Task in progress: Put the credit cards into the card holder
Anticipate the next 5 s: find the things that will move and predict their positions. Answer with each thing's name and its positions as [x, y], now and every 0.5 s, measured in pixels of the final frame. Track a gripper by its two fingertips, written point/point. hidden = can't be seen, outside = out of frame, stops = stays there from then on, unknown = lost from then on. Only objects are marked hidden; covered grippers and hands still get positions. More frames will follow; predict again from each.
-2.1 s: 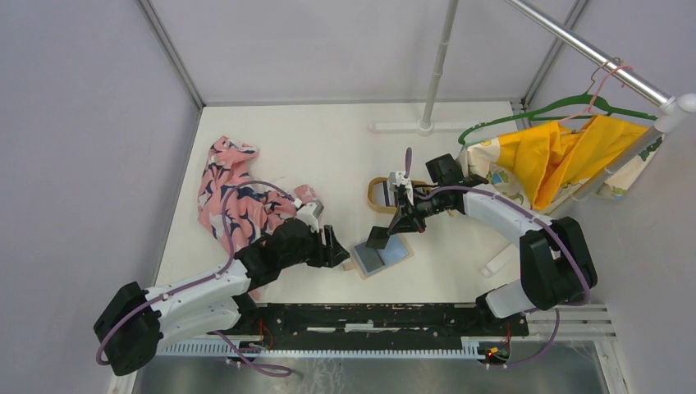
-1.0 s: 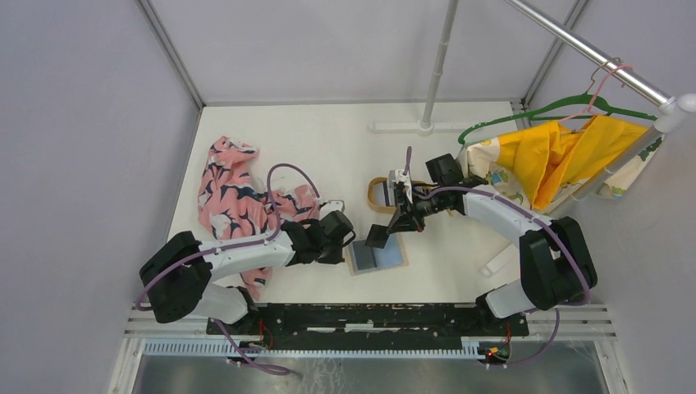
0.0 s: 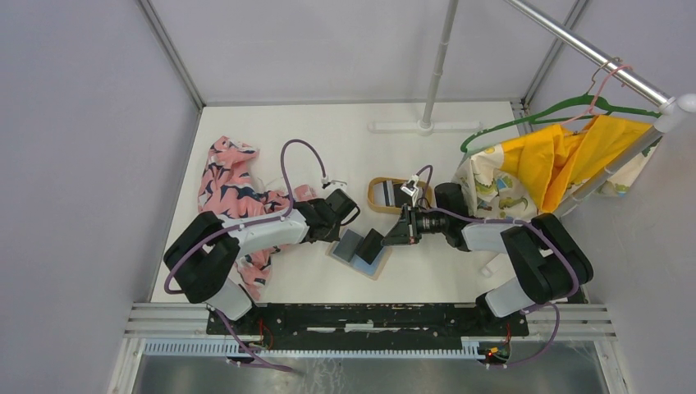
robot's left gripper: [328, 233]/[328, 233] [324, 231]/[335, 233] [338, 232]/[345, 233] [334, 237]/[344, 239] [329, 241]/[339, 243] [322, 245]/[336, 248] [323, 245]/[336, 246] [327, 245]/[338, 247] [329, 246]/[339, 248] stops

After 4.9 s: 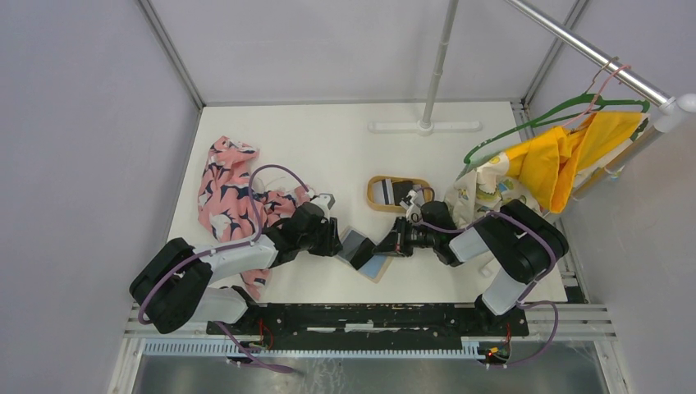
robot's left gripper: [333, 246]/[342, 248] [334, 247]/[342, 248] [335, 247]/[344, 249] [335, 247]/[344, 249] [336, 247]/[344, 249] [336, 247]/[347, 250] [333, 243]/[343, 246] [365, 257]/[365, 257] [378, 257]/[378, 257] [360, 247]/[372, 251] [360, 241]/[377, 247]
robot's right gripper: [373, 251]/[373, 251] [376, 250]/[376, 250] [375, 253]/[375, 253] [373, 252]/[373, 252] [373, 250]/[373, 250] [366, 245]/[370, 246] [364, 239]/[371, 239] [364, 238]/[371, 238] [364, 238]/[371, 238] [363, 236]/[372, 236] [365, 225]/[375, 218]

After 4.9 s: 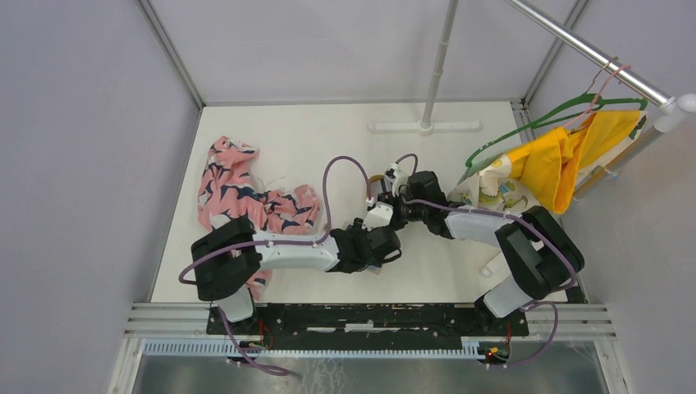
robot's left gripper: [361, 244]/[377, 249] [340, 232]/[356, 236] [336, 234]/[348, 236] [343, 247]/[354, 249] [347, 238]/[358, 241] [341, 224]/[360, 230] stops
robot's right gripper: [364, 228]/[374, 224] [374, 225]/[378, 208] [381, 238]/[381, 219] [384, 231]/[385, 212] [385, 188]/[393, 174] [389, 186]/[401, 180] [383, 189]/[394, 187] [378, 188]/[386, 188] [376, 190]/[383, 190] stops

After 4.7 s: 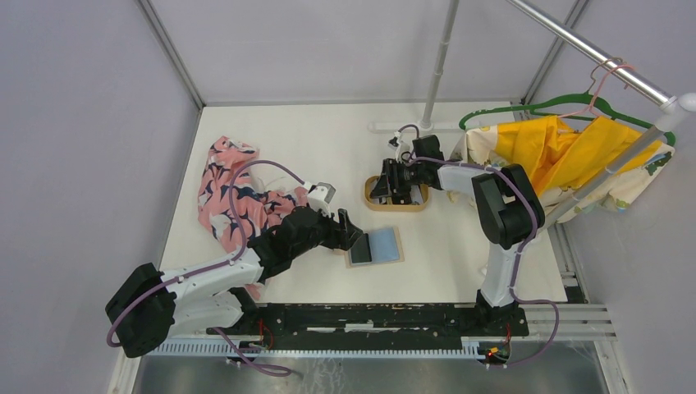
silver card with black stripe: [391, 193] [391, 193] [391, 192] [390, 191] [393, 190] [394, 191] [387, 199] [377, 214] [374, 221] [367, 231] [360, 243]
robot's left gripper: [342, 225]/[361, 231] [342, 225]/[361, 231] [342, 225]/[361, 230] [341, 224]/[361, 230] [341, 223]/[360, 228] [340, 215]/[359, 221] [342, 216]/[361, 223] [354, 210]/[365, 216] [363, 214]/[366, 217] [362, 222]/[362, 222] [356, 238]/[356, 238]
robot's right gripper: [371, 195]/[380, 195] [376, 192]/[383, 193] [383, 190]/[389, 191] [392, 191]/[392, 191] [400, 186]/[400, 186] [400, 190]/[400, 190] [394, 201]/[394, 201] [380, 216]/[380, 216] [377, 221]/[377, 221] [377, 226]/[375, 213] [398, 252]/[394, 230]

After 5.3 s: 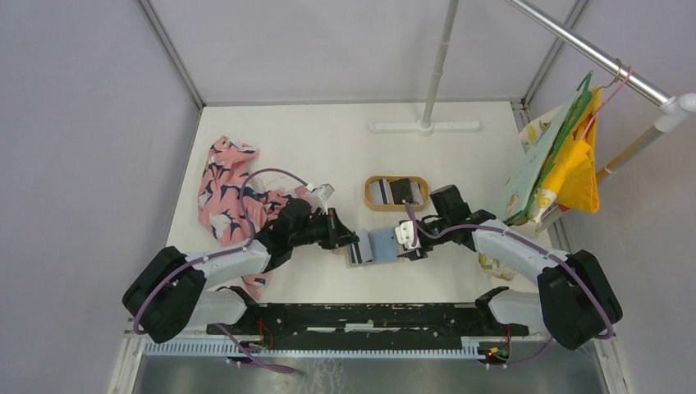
silver card with black stripe: [361, 247] [363, 247] [364, 246] [364, 248] [365, 248] [366, 248] [368, 248] [371, 248] stops
robot's right gripper: [397, 256]/[392, 239] [395, 266]/[390, 253] stops

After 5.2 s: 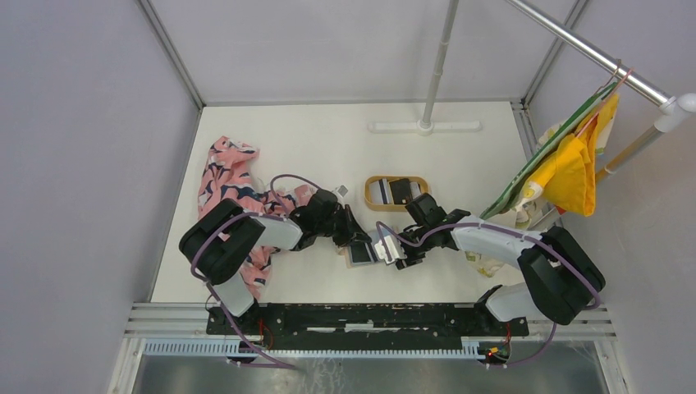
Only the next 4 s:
robot's left gripper: [370, 240]/[370, 240] [371, 240]/[372, 240] [371, 240]/[373, 239] [371, 240]/[373, 239] [369, 241]/[374, 239] [359, 236]/[367, 235] [346, 214]/[355, 215] [342, 225]/[352, 225] [346, 227]/[355, 227]
robot's right gripper: [395, 264]/[390, 252] [368, 259]/[367, 258] [356, 247]/[356, 247] [367, 246]/[367, 246] [378, 245]/[377, 244] [389, 251]/[388, 233] [384, 248]/[389, 233] [385, 244]/[393, 236] [385, 243]/[393, 238]

